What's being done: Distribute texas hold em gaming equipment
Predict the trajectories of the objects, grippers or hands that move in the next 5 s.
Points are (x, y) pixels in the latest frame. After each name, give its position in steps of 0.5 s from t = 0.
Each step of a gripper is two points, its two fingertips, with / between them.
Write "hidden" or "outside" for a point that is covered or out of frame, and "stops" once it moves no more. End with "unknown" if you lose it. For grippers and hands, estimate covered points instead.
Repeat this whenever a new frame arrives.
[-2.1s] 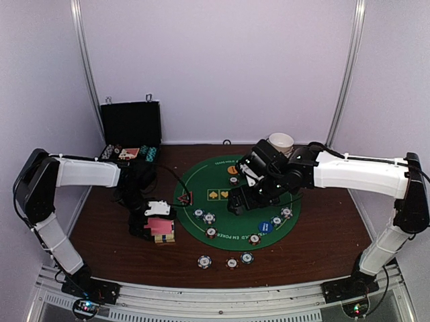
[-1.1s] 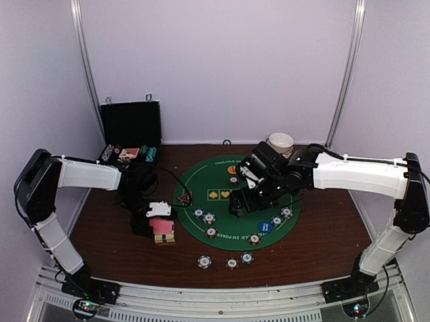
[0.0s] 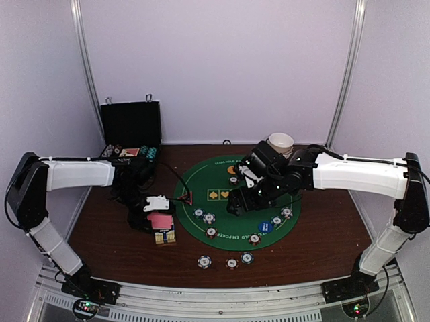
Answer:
deck of red-backed cards: (159, 222) (161, 202) (162, 198) (162, 198) (162, 198) (162, 198) (162, 200) stops
red-backed playing card: (159, 221) (161, 200) (162, 196) (163, 196) (163, 196) (163, 196) (163, 198) stops
robot's left gripper: (152, 216)/(151, 232) (156, 200)/(155, 216) (157, 196)/(157, 212) (156, 196)/(156, 213) (157, 196)/(156, 212) (157, 196)/(156, 212) (158, 192)/(158, 215) (167, 195)/(165, 217) (166, 197)/(165, 213) (165, 198)/(163, 214) (165, 195)/(162, 217)
robot's right gripper: (228, 210)/(250, 205) (199, 203)/(221, 208) (178, 196)/(193, 209) (176, 196)/(187, 210) (174, 193)/(183, 207) (166, 192)/(171, 203) (165, 196)/(166, 199) (164, 198)/(165, 201) (164, 198)/(165, 202) (162, 195)/(164, 203) (163, 199)/(164, 203)

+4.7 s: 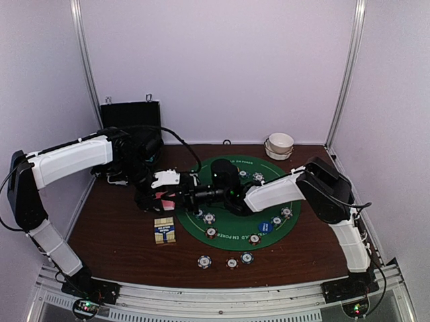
deck of red-backed cards: (162, 201) (162, 203) (162, 204) (161, 204) (162, 204) (162, 203) (161, 204) (159, 203) (156, 203) stops
red-backed playing card: (163, 200) (163, 201) (163, 202) (163, 202) (165, 202) (170, 201) (171, 202) (179, 199) (192, 181) stops
robot's left gripper: (165, 197)/(163, 215) (165, 197)/(163, 216) (164, 200)/(162, 216) (163, 200)/(161, 216) (163, 199)/(162, 216) (164, 198)/(163, 214) (163, 199)/(161, 215) (161, 198)/(160, 215) (156, 197)/(155, 214) stops
robot's right gripper: (162, 199)/(163, 202) (162, 200)/(164, 204) (163, 203)/(164, 206) (163, 202)/(171, 213) (165, 202)/(172, 211) (173, 199)/(178, 206) (175, 203)/(178, 206) (184, 198)/(184, 198) (199, 183)/(199, 183) (197, 176)/(197, 176) (198, 177)/(198, 177)

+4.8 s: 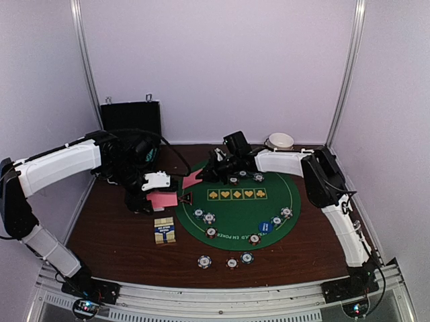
red-backed playing card: (163, 199) (163, 199) (163, 199) (163, 199) (163, 198) (164, 198) (164, 198) (164, 198) (164, 198) (178, 192) (221, 176)
robot's right gripper: (198, 178)/(198, 178) (197, 178)/(197, 178) (196, 177)/(205, 184) (203, 184)/(214, 191) (182, 189)/(193, 200) (179, 192)/(189, 204) (182, 193)/(191, 205) (172, 192)/(179, 202) (171, 196)/(172, 197) (183, 191)/(183, 191) (228, 171)/(228, 171)

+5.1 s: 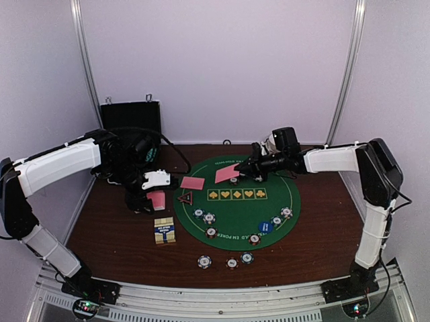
red-backed playing card: (228, 173) (238, 166) (243, 161) (243, 163) (243, 166) (243, 166) hidden (243, 166) stops
red-backed playing card: (154, 199) (153, 200) (153, 200) (153, 200) (154, 199) (155, 197) (157, 194) (159, 192) (159, 191) (160, 191) (164, 191)
robot's left gripper: (153, 196)/(152, 213) (152, 197)/(152, 214) (152, 197)/(152, 214) (152, 197)/(152, 214) (152, 197)/(152, 214) (154, 195)/(154, 212) (157, 192)/(158, 208) (158, 191)/(160, 207) stops
robot's right gripper: (235, 169)/(235, 169) (249, 160)/(249, 160) (249, 154)/(249, 154) (250, 156)/(255, 159) (246, 148)/(260, 156) (206, 184)/(221, 195) (180, 190)/(192, 201) (169, 188)/(180, 200) (161, 189)/(172, 201) (156, 193)/(167, 204) (164, 191)/(173, 199)

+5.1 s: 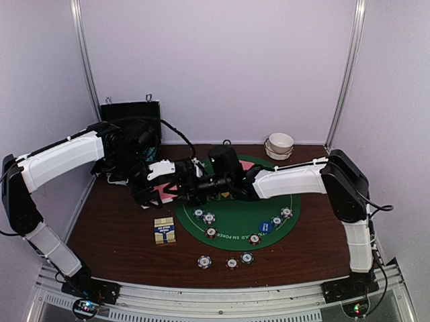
red-backed playing card: (166, 191) (172, 191) (189, 190) (222, 200) (244, 215) (249, 221) stops
robot's right gripper: (166, 191)/(173, 198) (173, 191)/(175, 194) (188, 190)/(188, 190) (230, 201)/(230, 201) (247, 214)/(248, 214) (252, 213)/(264, 216) (212, 191)/(225, 201) (175, 186)/(184, 202) (164, 189)/(171, 204) (156, 192)/(160, 201) (156, 194)/(157, 197)

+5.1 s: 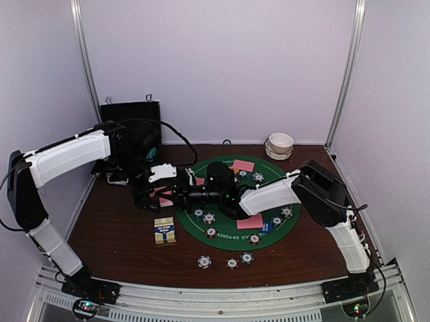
robot's right gripper: (156, 195)/(157, 198) (157, 197)/(158, 200) (158, 197)/(164, 206) (157, 197)/(165, 208) (157, 196)/(164, 207) (163, 196)/(171, 204) (167, 196)/(174, 203) (167, 195)/(174, 203) (162, 194)/(169, 203) (169, 195)/(173, 200) (173, 197)/(173, 197)

